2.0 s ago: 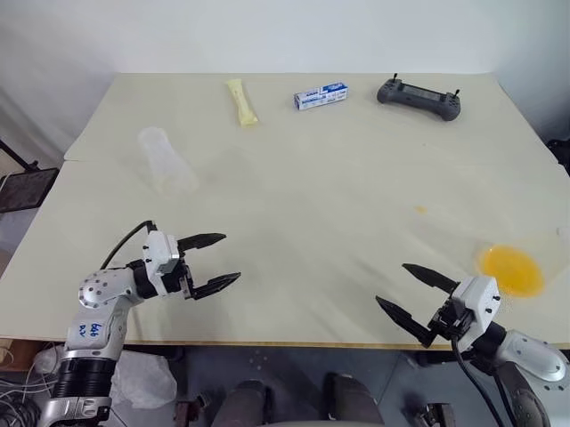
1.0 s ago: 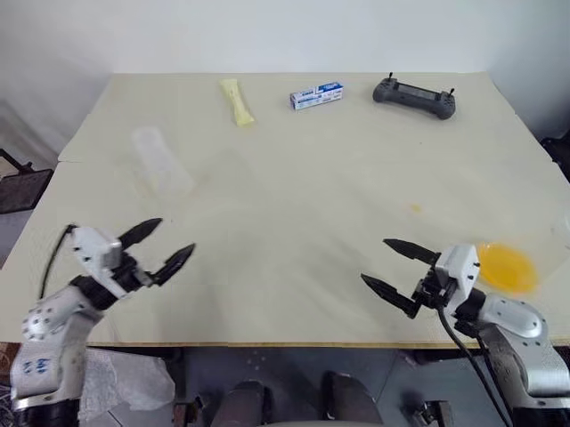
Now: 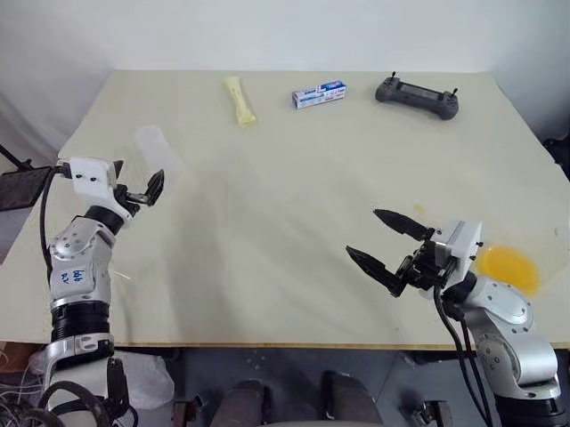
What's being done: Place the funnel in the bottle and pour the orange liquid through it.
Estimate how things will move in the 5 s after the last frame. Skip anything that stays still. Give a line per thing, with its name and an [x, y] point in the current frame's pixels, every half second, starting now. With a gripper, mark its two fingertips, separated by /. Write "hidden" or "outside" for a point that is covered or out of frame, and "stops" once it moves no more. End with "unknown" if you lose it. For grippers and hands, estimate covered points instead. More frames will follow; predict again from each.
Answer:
translucent plastic bottle: [165, 160] [167, 160] [168, 159] [168, 159] [246, 149] [305, 193] [321, 214] [322, 223] [320, 233] stops
left gripper: [124, 160]/[163, 169] [136, 152]/[173, 160] [142, 142]/[179, 148] [142, 139]/[178, 141] [228, 127]/[259, 140] [301, 161]/[324, 186] [325, 175]/[341, 211] [332, 183]/[342, 220] [319, 195]/[328, 232] [280, 186]/[289, 219] [173, 174]/[198, 200]
right gripper: [373, 211]/[346, 246] [374, 211]/[346, 247] [375, 210]/[347, 244] [379, 207]/[350, 242] [398, 208]/[366, 244] [417, 231]/[385, 265] [423, 237]/[389, 270] [422, 235]/[387, 267] [422, 230]/[387, 263] [416, 229]/[382, 263] [406, 232]/[378, 267]

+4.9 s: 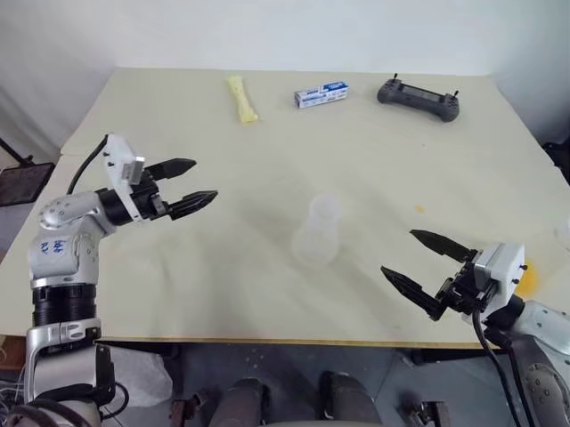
clear funnel: [126, 262] [126, 262] [126, 262] [126, 262] [127, 258] [132, 247] [159, 206] [220, 178] [257, 186] [281, 176] [305, 185]
left gripper: [197, 163]/[218, 192] [77, 217]/[118, 233] [72, 252]/[118, 256] [92, 254]/[137, 254] [109, 256]/[134, 256] [117, 253]/[125, 252] [144, 211]/[149, 212] [209, 181]/[212, 184] [243, 182]/[245, 185] [265, 165]/[265, 168] [293, 175]/[293, 178]
right gripper: [410, 231]/[380, 266] [393, 233]/[370, 270] [384, 239]/[365, 279] [376, 256]/[364, 300] [375, 263]/[365, 310] [377, 259]/[366, 304] [380, 249]/[365, 292] [386, 243]/[367, 284] [390, 238]/[369, 279] stops

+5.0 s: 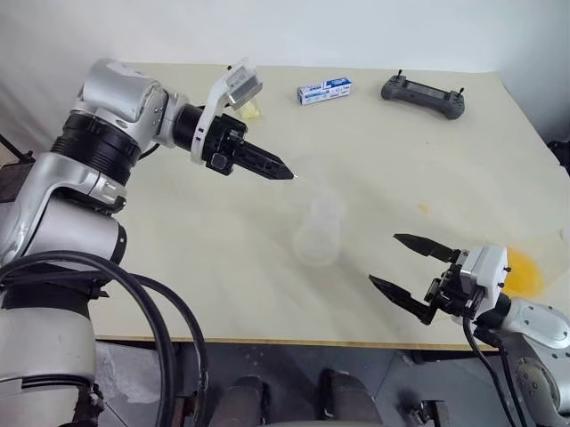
translucent plastic bottle: [320, 230] [320, 230] [322, 229] [331, 223] [337, 215] stops
clear funnel: [305, 185] [309, 191] [319, 189] [316, 189] [313, 184] [310, 181] [314, 181] [319, 188] [322, 191] [324, 192] [329, 190]
left gripper: [293, 175]/[293, 178] [299, 182]/[299, 185] [310, 180]/[308, 182] [304, 182]/[302, 185] [301, 178]/[299, 181] [298, 174]/[296, 177] [301, 174]/[299, 177] [307, 181]/[305, 184] [311, 182]/[309, 185] [313, 182]/[311, 184] [319, 180]/[317, 181]

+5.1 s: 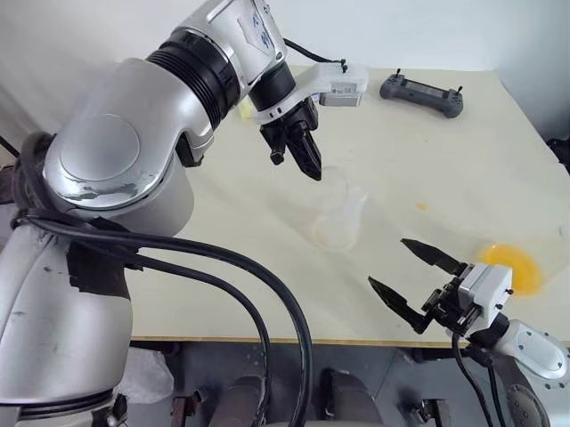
clear funnel: [330, 189] [336, 189] [328, 186] [327, 198] [321, 242] [350, 254] [366, 243] [368, 242] [368, 242] [366, 241] [362, 238]
left gripper: [321, 179]/[319, 181] [326, 179]/[323, 181] [317, 176]/[315, 178] [319, 175]/[318, 182] [326, 162]/[330, 194] [322, 153]/[328, 167] [257, 157]/[267, 171] [233, 157]/[232, 189] [232, 203]/[229, 241] [232, 209]/[227, 251] [232, 208]/[226, 251]
right gripper: [400, 240]/[368, 277] [399, 243]/[367, 279] [399, 243]/[367, 279] [399, 243]/[367, 279] [400, 246]/[366, 282] [408, 249]/[373, 285] [426, 238]/[395, 278] [427, 239]/[399, 279] [412, 223]/[394, 259] [392, 226]/[383, 250] [374, 238]/[372, 244]

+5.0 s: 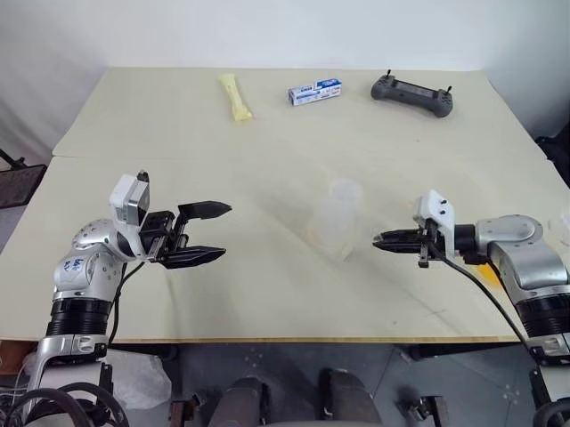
translucent plastic bottle: [335, 214] [331, 208] [331, 205] [330, 205] [328, 204] [329, 204] [330, 203] [334, 203] stops
clear funnel: [362, 238] [370, 227] [396, 209] [384, 172] [368, 148] [351, 158] [343, 168] stops
clear flask with orange liquid: [522, 251] [522, 251] [522, 251] [522, 251] [522, 251] [522, 251] [523, 252] [528, 255] stops
left gripper: [232, 208]/[226, 251] [244, 210]/[237, 250] [256, 202]/[248, 240] [254, 198]/[249, 237] [253, 195]/[249, 235] [252, 193]/[249, 233] [252, 187]/[249, 228] [255, 184]/[253, 224] [258, 186]/[256, 225] [260, 192]/[257, 230] [260, 196]/[257, 235]
right gripper: [374, 238]/[372, 244] [384, 236]/[383, 239] [408, 217]/[407, 221] [397, 177]/[396, 182] [382, 153]/[380, 159] [363, 158]/[364, 168] [360, 157]/[366, 190] [400, 163]/[395, 215] [473, 242]/[440, 283] [532, 281]/[484, 306] [566, 287]/[512, 303]

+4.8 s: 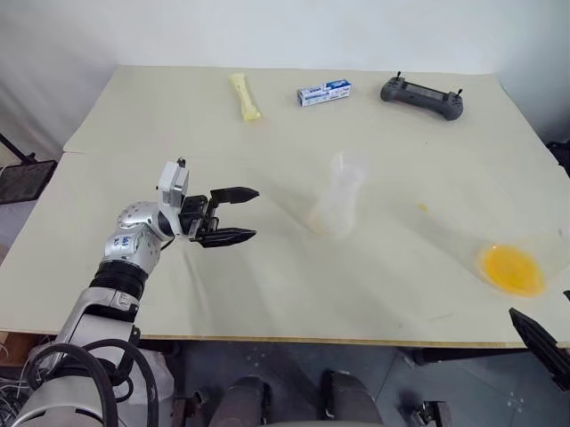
clear flask with orange liquid: [530, 257] [529, 256] [528, 255] [527, 255] [527, 255] [527, 255] [529, 255] [532, 254] [530, 244] [476, 190] [416, 141]
left gripper: [259, 193]/[256, 232] [262, 200]/[257, 239] [261, 205]/[256, 244] [260, 208]/[255, 246] [260, 208]/[255, 246] [260, 208]/[254, 246] [259, 207]/[252, 246] [258, 206]/[253, 246] [259, 205]/[253, 244] [258, 197]/[255, 236] [259, 185]/[259, 224]
right gripper: [564, 292]/[509, 309] [568, 280]/[515, 294] [568, 261]/[513, 264] [568, 254]/[534, 252] [568, 242]/[550, 238] [568, 233]/[545, 229] [568, 222]/[546, 219] [568, 218]/[555, 217] [568, 211]/[550, 210] [505, 160]/[473, 164] [432, 113]/[390, 124]

